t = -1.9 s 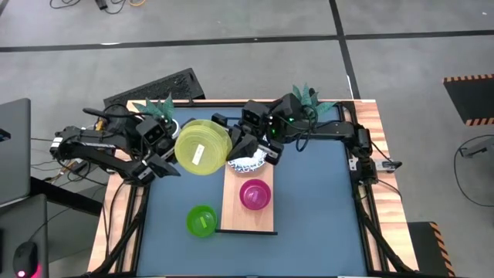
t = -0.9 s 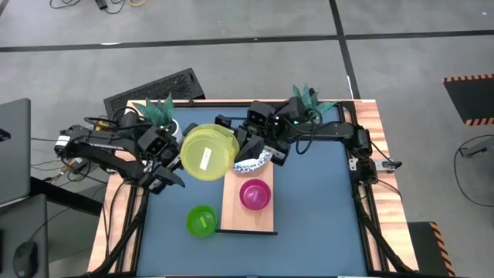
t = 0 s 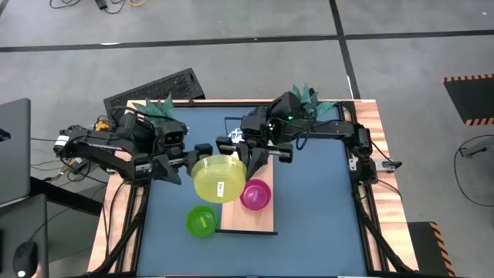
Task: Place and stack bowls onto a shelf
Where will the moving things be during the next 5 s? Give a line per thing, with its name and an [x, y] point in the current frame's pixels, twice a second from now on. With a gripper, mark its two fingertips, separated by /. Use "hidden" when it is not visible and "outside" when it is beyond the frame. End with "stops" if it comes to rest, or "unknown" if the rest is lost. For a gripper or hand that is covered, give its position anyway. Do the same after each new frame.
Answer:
translucent yellow bowl: [219, 178] [215, 180] [216, 175] [223, 172] [236, 172] [243, 177] [258, 165] [263, 170] [261, 179] [255, 187] [255, 190]
robot's left gripper: [192, 180]/[176, 183] [186, 183]/[169, 185] [188, 172]/[171, 173] [188, 172]/[171, 173] [213, 171]/[202, 173] [193, 148]/[181, 149] [182, 130]/[172, 135] [186, 129]/[178, 135] [187, 126]/[180, 132] [189, 128]/[183, 134] [190, 129]/[185, 135]
robot's right gripper: [243, 176]/[242, 176] [243, 177]/[242, 177] [244, 175]/[243, 175] [249, 166]/[248, 166] [274, 171]/[273, 171] [264, 176]/[263, 176] [274, 172]/[274, 172] [280, 184]/[280, 184] [272, 186]/[271, 186] [269, 193]/[269, 192] [270, 197]/[270, 197]

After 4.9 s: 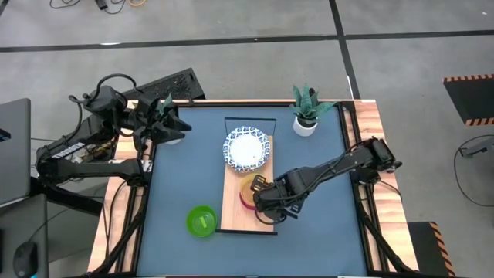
robot's left gripper: [190, 128]/[184, 134] [191, 129]/[185, 135] [191, 129]/[185, 135] [191, 129]/[185, 135] [193, 138]/[189, 143] [194, 138]/[190, 143] [193, 140]/[191, 145] [176, 175]/[178, 179] [181, 196]/[183, 201] [189, 204]/[192, 209] [191, 211]/[195, 216]
robot's right gripper: [270, 196]/[270, 195] [271, 199]/[271, 198] [271, 196]/[269, 195] [271, 197]/[268, 194] [273, 198]/[266, 192] [271, 195]/[270, 194] [267, 196]/[267, 195] [271, 191]/[270, 190] [271, 191]/[270, 190] [274, 190]/[274, 189] [278, 189]/[278, 188]

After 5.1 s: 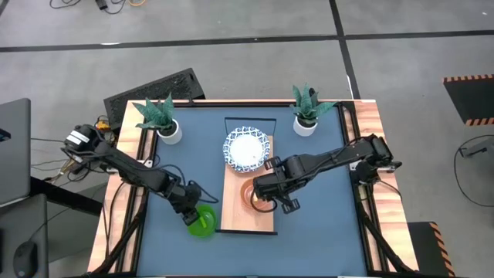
green bowl: [201, 221] [198, 220] [194, 182] [189, 171] [196, 157] [213, 158] [215, 162] [218, 169] [222, 176] [232, 162] [236, 152]
robot's left gripper: [190, 213]/[194, 218] [191, 212]/[191, 212] [187, 181]/[187, 181] [179, 168]/[179, 168] [186, 149]/[186, 149] [206, 149]/[206, 149] [208, 155]/[208, 155] [218, 166]/[218, 166] [222, 168]/[222, 168] [222, 157]/[222, 157] [229, 142]/[229, 142]
robot's right gripper: [277, 188]/[276, 187] [272, 186]/[272, 185] [250, 162]/[250, 161] [221, 148]/[220, 145] [225, 158]/[219, 146] [239, 169]/[231, 159] [250, 167]/[242, 158] [256, 163]/[248, 153] [254, 174]/[245, 165] [254, 172]/[245, 162] [260, 170]/[252, 160]

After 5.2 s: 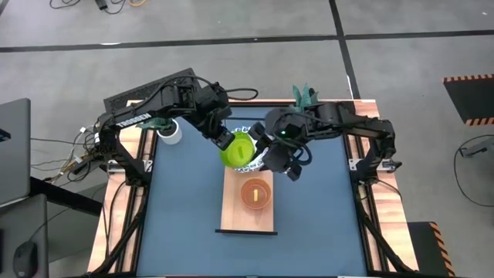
green bowl: [237, 150] [237, 130] [249, 124] [249, 124] [247, 123] [247, 122] [246, 122] [248, 124] [249, 127] [252, 131] [258, 141]
robot's left gripper: [228, 141]/[228, 141] [226, 121]/[226, 121] [236, 114]/[236, 114] [235, 115]/[236, 115] [234, 113]/[234, 113] [234, 112]/[234, 112] [233, 110]/[233, 110] [235, 111]/[235, 111] [240, 113]/[240, 113] [243, 118]/[243, 118] [246, 123]/[249, 135]
robot's right gripper: [259, 170]/[250, 161] [261, 141]/[262, 129] [259, 131]/[264, 121] [261, 126]/[265, 118] [264, 120]/[269, 112] [261, 120]/[265, 112] [259, 120]/[263, 112] [259, 116]/[263, 107] [260, 122]/[263, 114] [265, 119]/[265, 118] [266, 121]/[266, 121]

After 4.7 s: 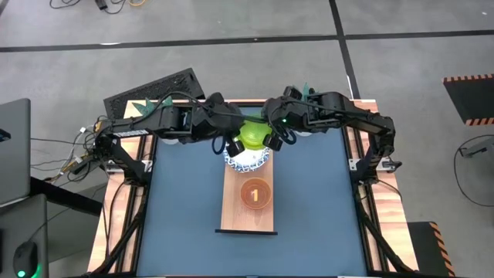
green bowl: [254, 132] [260, 147] [255, 173] [256, 181] [257, 189] stops
robot's left gripper: [243, 120]/[245, 123] [240, 120]/[243, 135] [205, 106]/[207, 121] [198, 104]/[202, 119] [196, 100]/[201, 114] [196, 100]/[201, 114] [196, 100]/[201, 114] [195, 102]/[199, 117] [207, 118]/[206, 133] [193, 128]/[193, 139] [185, 141]/[185, 150]
robot's right gripper: [265, 119]/[265, 119] [266, 127]/[266, 127] [258, 155]/[258, 155] [259, 173]/[259, 173] [259, 177]/[259, 176] [261, 178]/[262, 176] [259, 180]/[260, 174] [279, 157]/[276, 149] [328, 146]/[323, 135] [344, 148]/[339, 139] [328, 158]/[324, 150]

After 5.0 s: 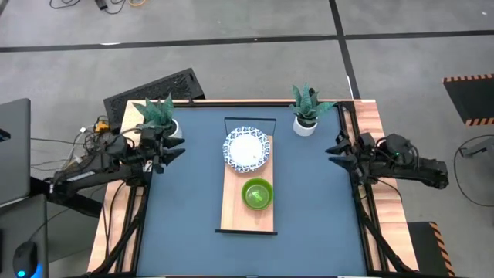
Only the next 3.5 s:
robot's left gripper: [185, 141]/[185, 150] [194, 149]/[194, 156] stops
robot's right gripper: [328, 158]/[324, 150] [317, 168]/[314, 161] [313, 171]/[310, 164] stops

